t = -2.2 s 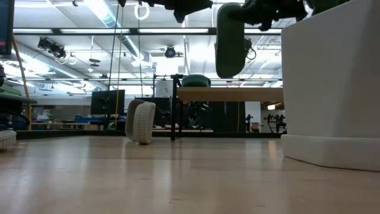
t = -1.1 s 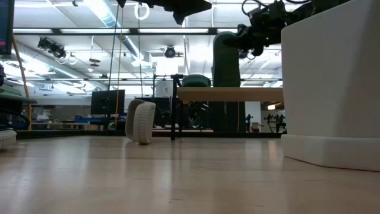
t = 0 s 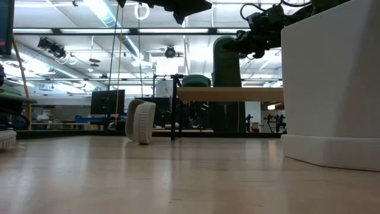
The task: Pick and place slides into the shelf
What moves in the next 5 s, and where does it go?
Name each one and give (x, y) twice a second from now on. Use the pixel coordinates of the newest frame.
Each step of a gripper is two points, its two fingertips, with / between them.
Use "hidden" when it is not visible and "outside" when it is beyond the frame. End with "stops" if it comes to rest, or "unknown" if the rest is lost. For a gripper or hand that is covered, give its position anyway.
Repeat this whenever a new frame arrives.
green slide sandal: (227, 65) (226, 65) (226, 67) (226, 68) (226, 72) (226, 77) (226, 81) (226, 81) (227, 81) (228, 81) (230, 81)
robot's left gripper: (210, 7)/outside (210, 7)/outside (210, 7)/outside (210, 7)/outside (210, 7)/outside (210, 7)/outside (211, 6)/outside (211, 3)/outside (212, 1)/outside outside outside
robot's right gripper: (223, 46)/(222, 45) (222, 45)/(220, 44) (222, 49)/(221, 49) (223, 51)/(220, 52) (225, 56)/(222, 58) (229, 58)/(223, 63) (227, 62)/(220, 67) (222, 66)/(220, 65) (226, 74)/(226, 70) (229, 76)/(229, 72) (226, 84)/(226, 80)

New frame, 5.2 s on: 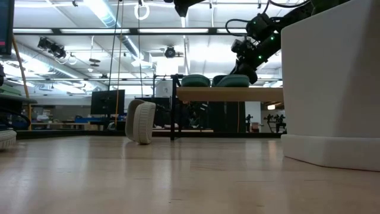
robot's right gripper: (226, 81)/(226, 79) (227, 80)/(227, 79) (225, 75)/(225, 74) (226, 76)/(226, 75) (224, 83)/(224, 83) (223, 80)/(224, 78) (223, 78)/(223, 77) (222, 76)/(222, 76) (222, 76)/(222, 76) stops

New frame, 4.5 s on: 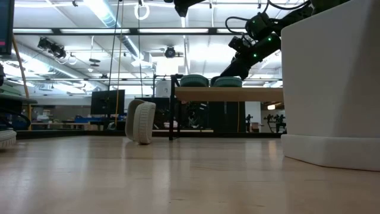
robot's left gripper: outside outside outside (206, 21)/(205, 16) (179, 44)/(180, 43) (151, 72)/(151, 71) (130, 82)/(130, 83) (130, 88)/(130, 88) (131, 90)/(133, 90) (131, 92)/(136, 91) (128, 91)/(137, 90)
robot's right gripper: (220, 76)/(221, 75) (219, 75)/(220, 73) (220, 65)/(220, 64) (243, 26)/(242, 28) (277, 6)/(275, 10) (273, 19)/(271, 23) (274, 20)/(271, 24) stops

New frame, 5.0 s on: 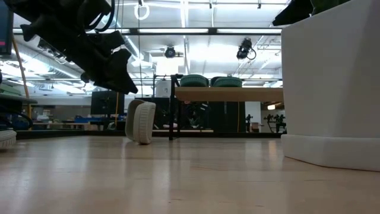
beige slide sandal: (4, 139) (4, 139) (4, 139) (4, 139) (4, 139) (4, 139) (4, 139) hidden hidden hidden (92, 61)
robot's left gripper: (128, 91)/(137, 90) (128, 92)/(138, 91) (129, 92)/(137, 91) (129, 98)/(137, 98) (88, 96)/(84, 84) (3, 73)/outside outside outside outside outside (65, 27)/(65, 27)
robot's right gripper: (275, 22)/(272, 26) (275, 22)/(272, 26) (275, 22)/(272, 26) (275, 22)/(272, 26) (275, 23)/(273, 27) (277, 26)/(274, 31) (277, 24)/(274, 30) (272, 30)/(269, 35) (272, 30)/(269, 35) (272, 30)/(269, 35) (265, 28)/(264, 33)

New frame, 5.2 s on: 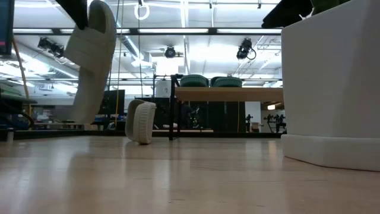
beige slide sandal: (92, 61) (127, 44) (133, 45) (121, 103) (125, 103) (125, 103) (125, 103) (125, 103) (130, 103) (135, 107) (140, 97)
beige slide sandal: (141, 122) (141, 122) (140, 122) (139, 122) (142, 122) (142, 122) (142, 122) (142, 122) (145, 122) (151, 122) (151, 121)
robot's left gripper: (83, 28)/(83, 28) (117, 22)/(117, 22) outside (138, 2)/(137, 2) (118, 23)/(118, 24) (97, 54)/(99, 54) (102, 84)/(107, 83) (111, 96)/(124, 99) (114, 112)/(127, 129) (117, 121)/(126, 132) (115, 107)/(116, 110)
robot's right gripper: (262, 24)/(261, 29) (262, 24)/(261, 29) (253, 3)/(252, 9) outside outside (228, 1)/(228, 7) (223, 9)/(223, 15) stops

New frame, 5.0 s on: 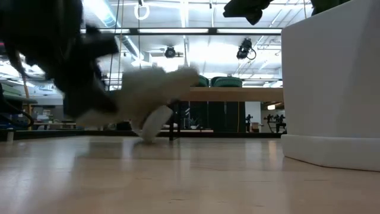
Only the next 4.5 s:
beige slide sandal: (140, 97) (135, 20) (124, 1) (183, 0) (213, 2) hidden hidden (195, 1) (196, 1) (206, 5)
robot's left gripper: (115, 107)/(116, 110) (126, 19)/(127, 23) outside outside outside outside outside outside outside outside
robot's right gripper: (224, 11)/(223, 16) outside/(223, 2) outside outside outside outside outside outside outside outside

